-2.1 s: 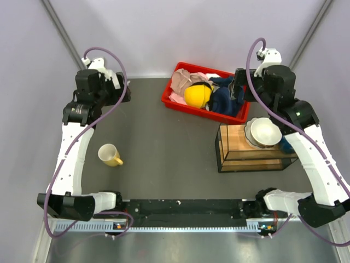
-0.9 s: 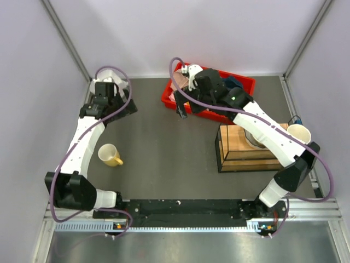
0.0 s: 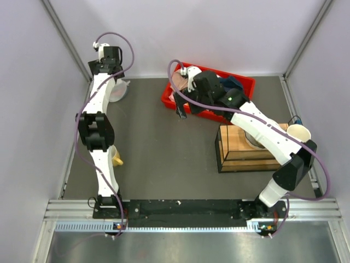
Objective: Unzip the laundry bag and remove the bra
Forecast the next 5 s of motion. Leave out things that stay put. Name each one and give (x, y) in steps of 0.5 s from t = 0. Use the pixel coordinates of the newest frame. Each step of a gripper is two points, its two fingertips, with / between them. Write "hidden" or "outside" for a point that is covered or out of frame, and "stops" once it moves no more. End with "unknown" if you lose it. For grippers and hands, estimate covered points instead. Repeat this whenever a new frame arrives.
white mesh laundry bag: (111, 85) (111, 86) (110, 89) (113, 91) (152, 95) (159, 133) (169, 145) (170, 145) (166, 142) (165, 141) (179, 143)
robot's left gripper: (97, 81)/(114, 76) (98, 84)/(113, 81) (106, 78)/(106, 77) (113, 79)/(113, 79) (138, 81)/(138, 81) (150, 120)/(160, 118) (173, 136)/(181, 138) (181, 147)/(191, 151) (186, 150)/(190, 151) (180, 138)/(180, 138) (172, 130)/(172, 130)
robot's right gripper: (177, 112)/(195, 103) (177, 115)/(195, 106) (176, 118)/(193, 109) (175, 118)/(193, 110) (181, 120)/(199, 113) (185, 126)/(203, 119) (196, 126)/(216, 120) (200, 116)/(221, 110) (202, 109)/(224, 102) (203, 108)/(224, 102) (188, 122)/(203, 113)

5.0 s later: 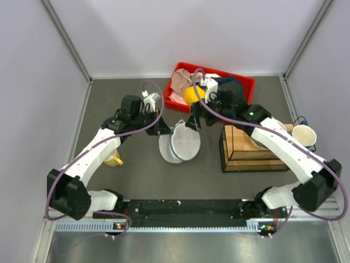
white mesh laundry bag: (179, 143) (169, 144) (157, 148) (149, 149) (151, 148) (156, 144) (155, 153) (156, 153) (156, 154) (155, 153) (158, 149)
robot's left gripper: (173, 132)/(173, 132) (167, 131)/(167, 131) (146, 128)/(161, 123) (130, 124)/(148, 120) (139, 139)/(148, 137) (152, 128)/(152, 128) (140, 145)/(150, 133) (142, 145)/(142, 145) (141, 146)/(141, 146) (144, 145)/(144, 145) (146, 152)/(154, 141)
robot's right gripper: (186, 124)/(201, 115) (180, 127)/(194, 120) (184, 119)/(200, 112) (184, 119)/(200, 112) (181, 124)/(196, 116) (178, 126)/(193, 118) (177, 128)/(192, 119) (162, 146)/(176, 136) (155, 170)/(166, 155) (161, 160)/(161, 160) (167, 150)/(167, 150)

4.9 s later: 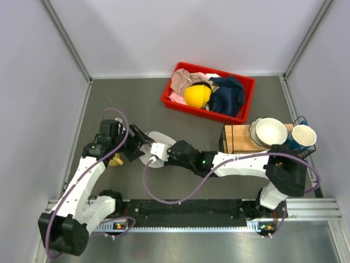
white mesh laundry bag: (157, 150) (159, 147) (153, 142) (146, 142) (148, 141) (150, 141) (151, 140) (153, 141) (155, 141) (154, 134) (148, 141)
robot's left gripper: (144, 153)/(154, 141) (156, 147)/(156, 147) (151, 139)/(151, 139) (148, 139)/(148, 139) (151, 139)/(151, 139) (153, 138)/(153, 138) (153, 138)/(153, 138) (154, 139)/(154, 139) (154, 138)/(154, 138) (149, 128)/(156, 122) (139, 136)/(151, 126)
robot's right gripper: (168, 151)/(168, 151) (167, 152)/(169, 146) (165, 136)/(178, 128) (158, 154)/(167, 150) (151, 152)/(159, 148) (150, 151)/(158, 147) (154, 146)/(156, 145) (161, 150)/(161, 150) (172, 154)/(172, 154) (163, 157)/(164, 157) (170, 152)/(178, 147)

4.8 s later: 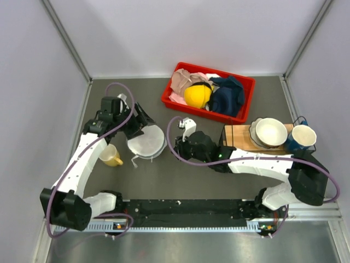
white mesh laundry bag: (147, 142) (148, 140) (150, 139) (149, 138) (149, 138) (149, 138) (152, 138) (166, 137) (166, 140) (167, 140) (168, 138)
robot's left gripper: (144, 132)/(155, 122) (133, 153)/(144, 141) (142, 156)/(150, 143) (149, 140)/(149, 140) (149, 141)/(149, 140) (149, 140)/(150, 140) (151, 139)/(151, 139) (162, 134)/(164, 132) (150, 139)/(160, 129) (162, 149)/(167, 144) (162, 139)/(162, 139)
robot's right gripper: (171, 151)/(176, 148) (170, 152)/(180, 146) (168, 154)/(178, 147) (159, 158)/(169, 153) (151, 154)/(160, 151) (153, 150)/(157, 149) (165, 149)/(165, 149) (174, 151)/(174, 151) (172, 156)/(172, 156) (172, 158)/(172, 158) (181, 154)/(181, 154)

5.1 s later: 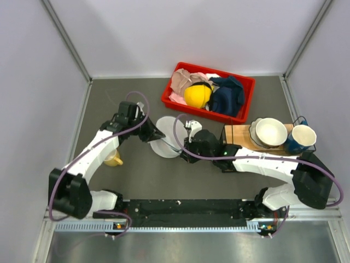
white mesh laundry bag: (168, 137) (173, 141) (172, 141) (175, 140) (177, 139) (173, 140) (175, 140) (178, 142) (178, 143) (178, 143) (176, 141)
robot's left gripper: (164, 136)/(164, 136) (153, 131)/(165, 121) (154, 155)/(163, 144) (162, 140)/(162, 140) (160, 135)/(170, 129) (151, 145)/(164, 136) (166, 146)/(166, 146) (162, 132)/(162, 132) (152, 131)/(164, 121) (162, 150)/(170, 142) (162, 135)/(162, 135)
robot's right gripper: (180, 156)/(180, 156) (172, 158)/(172, 158) (170, 158)/(170, 158) (177, 157)/(177, 157) (183, 155)/(183, 154) (178, 156)/(178, 156) (178, 156)/(178, 156) (181, 154)/(182, 153) (174, 159)/(174, 158) (172, 159)/(172, 159) (185, 153)/(185, 153)

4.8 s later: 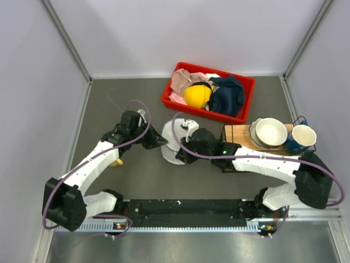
white mesh laundry bag: (177, 141) (173, 140) (170, 141) (170, 140) (171, 139) (171, 137) (169, 140) (166, 143) stops
robot's left gripper: (167, 142)/(167, 142) (160, 134)/(165, 130) (150, 141)/(162, 132) (163, 150)/(170, 145) (160, 136)/(160, 136) (160, 132)/(160, 132) (159, 136)/(159, 136) (158, 140)/(158, 140) (158, 140)/(158, 140) (159, 139)/(159, 139) (152, 141)/(162, 134)
robot's right gripper: (176, 156)/(177, 156) (185, 154)/(185, 154) (180, 156)/(180, 156) (178, 157)/(178, 157) (185, 150)/(185, 150) (200, 150)/(201, 150) (189, 147)/(197, 143) (160, 146)/(170, 138) (158, 145)/(166, 138) (161, 142)/(161, 142) (175, 136)/(175, 135)

